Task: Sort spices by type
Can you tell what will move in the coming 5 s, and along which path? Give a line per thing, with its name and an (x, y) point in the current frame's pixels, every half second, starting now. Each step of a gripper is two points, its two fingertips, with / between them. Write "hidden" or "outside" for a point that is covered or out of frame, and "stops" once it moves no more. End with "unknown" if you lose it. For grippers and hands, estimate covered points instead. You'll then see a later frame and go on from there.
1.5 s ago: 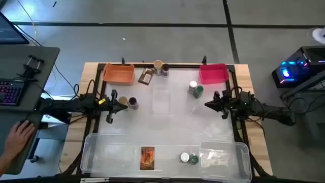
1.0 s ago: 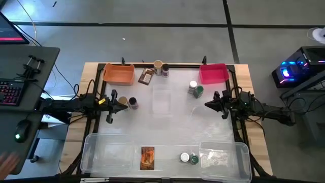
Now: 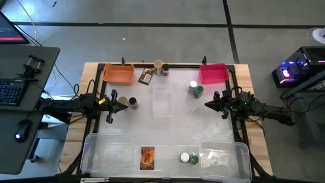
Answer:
red spice jar with black lid: (134, 103) (134, 103) (134, 103) (134, 103) (134, 103) (134, 103) (134, 103) hidden hidden hidden (143, 97)
robot's left gripper: (128, 108)/(128, 108) (128, 107)/(128, 107) (117, 82)/(117, 82) (131, 79)/(132, 80) (131, 91)/(133, 100) (132, 94)/(134, 102) (130, 98)/(132, 106) (133, 98)/(135, 106) (135, 99)/(136, 107) (134, 101)/(135, 106) (133, 95)/(134, 100)

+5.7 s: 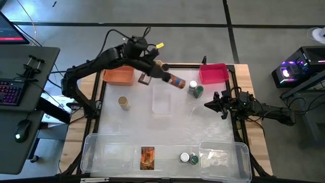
red spice jar with black lid: (175, 81) (171, 76) (163, 77) (160, 81) (157, 80) (151, 95) (148, 104) hidden hidden hidden hidden
robot's left gripper: (168, 76)/(170, 77) (163, 72)/(165, 74) (153, 69)/(152, 76) (154, 72)/(154, 81) (152, 80)/(156, 82) (139, 104)/(144, 105) (148, 89)/(150, 93) (155, 84)/(157, 89) (158, 88)/(159, 92) stops

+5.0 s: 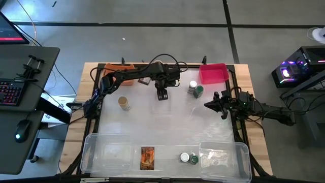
robot's left gripper: (161, 87)/(162, 93) (160, 87)/(161, 96) (158, 79)/(161, 87) (148, 83)/(151, 92) (142, 81)/(145, 91) (144, 70)/(149, 78) (133, 62)/(138, 71) (120, 61)/(125, 70) stops
robot's right gripper: (204, 105)/(204, 105) (204, 105)/(204, 105) (204, 105)/(204, 105) (204, 105)/(204, 105) (204, 105)/(204, 105) (209, 88)/(209, 88) (211, 74)/(212, 74) (198, 90)/(205, 86) stops

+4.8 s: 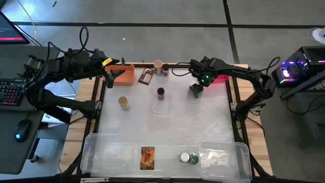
spice jar with green lid: (198, 92) (198, 92) hidden hidden hidden (185, 74) (175, 98) (169, 115) (168, 113) (168, 75) (203, 56)
robot's right gripper: (198, 91)/(204, 86) (197, 94)/(203, 89) (199, 92)/(203, 88) (206, 93)/(211, 89) (213, 65)/(219, 63) (191, 72)/(193, 65) (181, 101)/(178, 93) (177, 115)/(171, 109) (175, 121)/(169, 117) (175, 80)/(173, 72) (209, 51)/(215, 45)

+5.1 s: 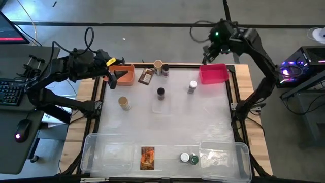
spice jar with green lid: (208, 53) (221, 66) (219, 68) (217, 70) stops
robot's right gripper: (211, 50)/(217, 45) (220, 65)/(226, 63) (216, 68)/(222, 67) (216, 66)/(222, 65) (215, 70)/(221, 69) (215, 70)/(222, 69) (217, 68)/(224, 67) (197, 56)/(203, 53) (193, 70)/(199, 64) (192, 79)/(196, 73) (193, 85)/(197, 80)

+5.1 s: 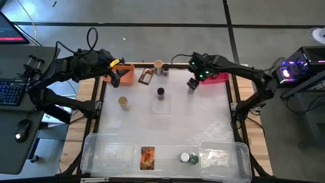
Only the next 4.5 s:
spice jar with white lid: (192, 87) (192, 87) (192, 87) hidden hidden hidden hidden (156, 79) (157, 78) (157, 76)
robot's right gripper: (191, 84)/(196, 79) (191, 84)/(196, 79) (192, 89)/(197, 85) (191, 89)/(193, 83) (190, 88)/(193, 83) (191, 86)/(193, 82) (177, 81)/(180, 78) (161, 80)/(163, 79) (163, 96)/(160, 88) (161, 78)/(164, 77)

